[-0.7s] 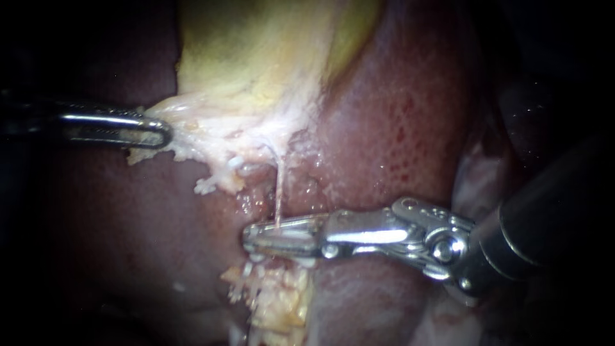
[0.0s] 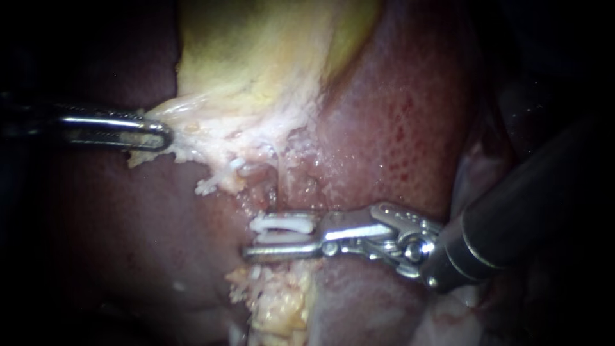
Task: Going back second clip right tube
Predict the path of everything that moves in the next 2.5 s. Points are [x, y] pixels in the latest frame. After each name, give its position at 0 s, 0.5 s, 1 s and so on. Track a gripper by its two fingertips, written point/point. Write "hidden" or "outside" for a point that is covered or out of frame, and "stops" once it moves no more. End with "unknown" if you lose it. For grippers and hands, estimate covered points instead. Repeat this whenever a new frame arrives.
white surgical clip: [283, 224] [287, 212] [291, 214] [290, 215] [296, 215] [300, 215]
left gripper: [172, 135]/[168, 144] [174, 138]/[170, 148] [173, 139]/[169, 149] [173, 140]/[169, 150] [185, 145]/[181, 155] [194, 149]/[190, 159]
right gripper: [256, 216]/[242, 254] [273, 203]/[255, 237] [283, 203]/[270, 243] [331, 181]/[326, 235] [348, 176]/[347, 235] [362, 173]/[363, 235]

